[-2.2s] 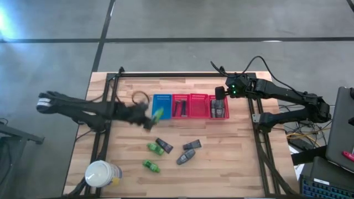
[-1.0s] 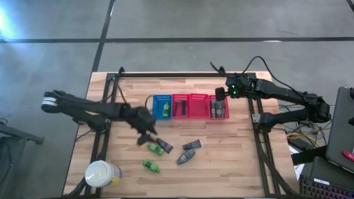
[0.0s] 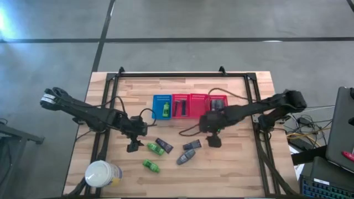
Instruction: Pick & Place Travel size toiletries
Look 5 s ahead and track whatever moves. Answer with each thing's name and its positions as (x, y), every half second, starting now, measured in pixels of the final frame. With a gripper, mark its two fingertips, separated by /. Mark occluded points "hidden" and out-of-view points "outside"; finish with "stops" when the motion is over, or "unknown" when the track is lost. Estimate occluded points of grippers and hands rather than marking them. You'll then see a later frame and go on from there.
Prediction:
dark gray tube: (192, 145) hidden (192, 145) (198, 135) (202, 113) (201, 106) stops
dark gray tube: (164, 145) (164, 145) (164, 145) (164, 145) (164, 145) (164, 145) (164, 145) (165, 145) (165, 145) (168, 144) (178, 122)
robot's left gripper: (144, 136)/(144, 145) (140, 131)/(138, 140) (135, 126)/(134, 135) (134, 124)/(133, 133) (135, 120)/(135, 129) (135, 119)/(135, 128) (137, 124)/(136, 133) (155, 134)/(152, 141) (161, 138)/(158, 144) (162, 139)/(160, 143) (172, 118)/(172, 123)
robot's right gripper: (206, 139)/(205, 129) (195, 148)/(192, 139) (189, 152)/(186, 141) (189, 143)/(189, 140) (198, 103)/(200, 103) (197, 101)/(201, 100) (193, 118)/(197, 111) (200, 126)/(203, 119) (207, 130)/(210, 121) (203, 133)/(206, 126) (188, 125)/(191, 124)

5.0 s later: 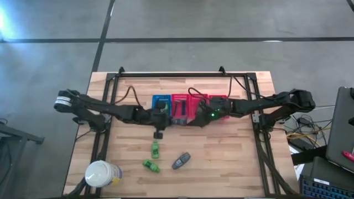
green bottle: (155, 149) (155, 149) (155, 149) (155, 149) (155, 149) (155, 149) (156, 149) (156, 149) (157, 148) (158, 143) (157, 115)
dark gray tube: (178, 122) (183, 115) (183, 115) (191, 112) (199, 109) hidden hidden hidden hidden (199, 110) (199, 110)
robot's left gripper: (172, 118)/(172, 123) (177, 113)/(177, 117) (177, 113)/(178, 117) (168, 113)/(168, 120) (155, 118)/(158, 124) (148, 125)/(152, 130) (154, 141)/(149, 147) (158, 146)/(152, 150) (159, 148)/(153, 152) (156, 144)/(153, 147) (159, 105)/(162, 105)
robot's right gripper: (188, 125)/(191, 124) (186, 120)/(189, 119) (186, 116)/(187, 116) (196, 110)/(196, 110) (204, 100)/(204, 100) (198, 108)/(200, 106) (199, 112)/(205, 102) (202, 113)/(210, 103) (203, 114)/(211, 104) (203, 115)/(211, 105) (207, 108)/(217, 101)

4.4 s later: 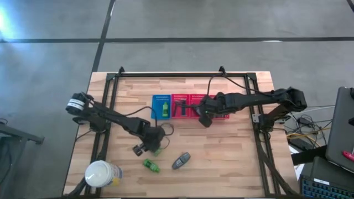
green bottle: (158, 148) (157, 120) (158, 104) (159, 107) stops
green bottle: (151, 166) (151, 166) (151, 166) (151, 166) (151, 166) (153, 157) (156, 135) (160, 113) stops
robot's left gripper: (156, 147)/(153, 150) (163, 113)/(165, 114) (157, 103)/(161, 103) (159, 115)/(160, 121) (149, 156)/(144, 164) (153, 161)/(149, 169) (153, 151)/(152, 155) (156, 101)/(161, 101) (157, 108)/(161, 111) (143, 113)/(146, 119) (142, 115)/(145, 121)
robot's right gripper: (203, 115)/(211, 105) (206, 108)/(216, 100) (206, 110)/(216, 102) (206, 110)/(215, 102) (206, 110)/(215, 102) (207, 112)/(215, 103) (207, 112)/(216, 103) (207, 110)/(217, 102) (201, 131)/(201, 118) (198, 157)/(189, 146) (185, 166)/(178, 155)

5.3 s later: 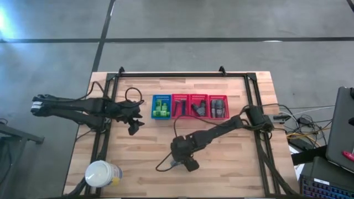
gray bottle: (180, 159) hidden hidden (224, 104) stops
robot's left gripper: (142, 117)/(144, 123) (141, 112)/(143, 118) (142, 106)/(145, 111) (142, 105)/(145, 111) (142, 105)/(145, 111) (151, 94)/(152, 99) (137, 68)/(140, 72) (109, 68)/(111, 69) (98, 76)/(100, 76) (104, 80)/(107, 81) (85, 80)/(87, 80)
robot's right gripper: (183, 164)/(179, 156) (197, 132)/(198, 125) (214, 108)/(221, 108) (214, 100)/(221, 100) (210, 97)/(216, 96) (192, 92)/(194, 90) (201, 68)/(203, 66) (206, 62)/(207, 61) (207, 62)/(208, 61) (207, 62)/(211, 60) (207, 62)/(211, 59)

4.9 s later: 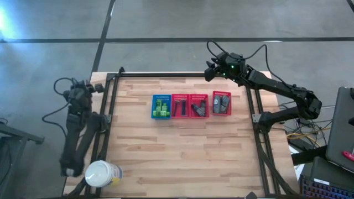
robot's left gripper: (84, 81)/(87, 81) (100, 80)/(103, 81) (100, 75)/(103, 75) stops
robot's right gripper: (207, 62)/(211, 59) (206, 62)/(212, 59) (206, 63)/(212, 59) (205, 63)/(212, 59) (227, 59)/(234, 52) (258, 63)/(270, 56) (258, 70)/(269, 69) (251, 77)/(260, 75) stops

